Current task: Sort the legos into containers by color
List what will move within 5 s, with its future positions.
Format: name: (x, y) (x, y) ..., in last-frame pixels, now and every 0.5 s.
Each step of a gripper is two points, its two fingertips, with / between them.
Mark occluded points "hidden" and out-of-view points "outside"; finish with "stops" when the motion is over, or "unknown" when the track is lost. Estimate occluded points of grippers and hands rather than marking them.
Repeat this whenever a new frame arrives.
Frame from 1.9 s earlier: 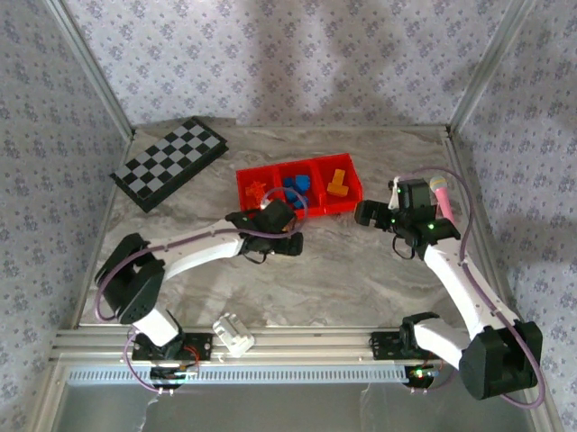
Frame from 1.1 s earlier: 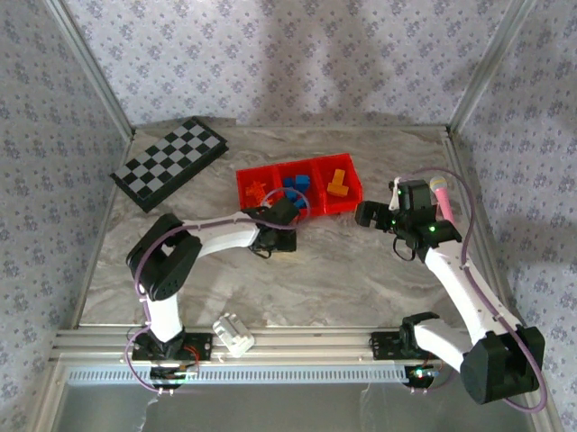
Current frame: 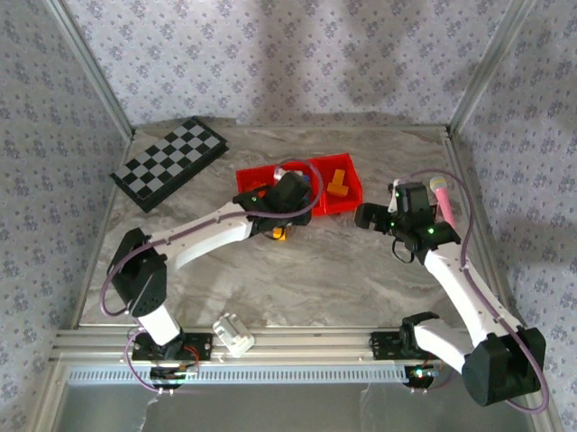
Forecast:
robot's left gripper: (290, 209)/(304, 210) (335, 156)/(348, 158) (328, 163)/(343, 165) (327, 165)/(355, 169) (315, 172)/(344, 182) (261, 225)/(290, 232) (254, 241)/(282, 246) (264, 235)/(290, 239) (268, 235)/(289, 237) (275, 232)/(285, 233) (283, 227)/(292, 229)
robot's right gripper: (362, 213)/(393, 219) (376, 218)/(409, 226) (386, 230)/(419, 240) (388, 235)/(422, 245) (382, 228)/(416, 237) (375, 223)/(407, 232) (370, 223)/(402, 232) (370, 224)/(401, 233) (370, 225)/(402, 234) (373, 226)/(405, 236) (376, 226)/(408, 235)

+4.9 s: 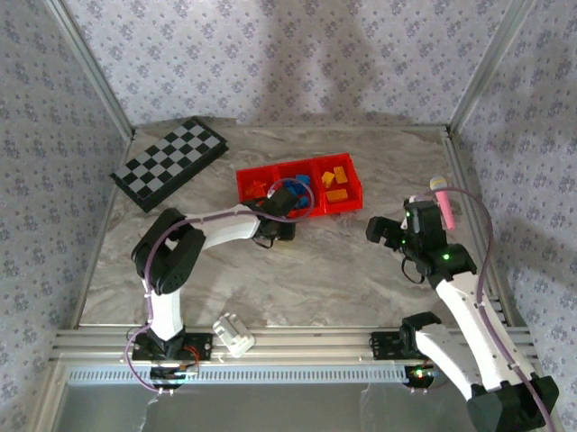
robot's left gripper: (278, 231)/(288, 232) (295, 190)/(305, 193) (325, 156)/(334, 159) (334, 154)/(343, 156) (327, 157)/(347, 159) (311, 150)/(339, 156) (245, 166)/(277, 179) (171, 204)/(206, 202) (155, 218)/(190, 213) (156, 221)/(188, 215) (161, 219)/(192, 215)
robot's right gripper: (374, 226)/(406, 235) (386, 224)/(418, 235) (393, 232)/(425, 244) (395, 234)/(428, 247) (396, 234)/(429, 247) (397, 233)/(430, 246) (389, 202)/(418, 212) (384, 184)/(417, 186) (383, 207)/(414, 208) (389, 207)/(420, 210) (390, 207)/(421, 210)

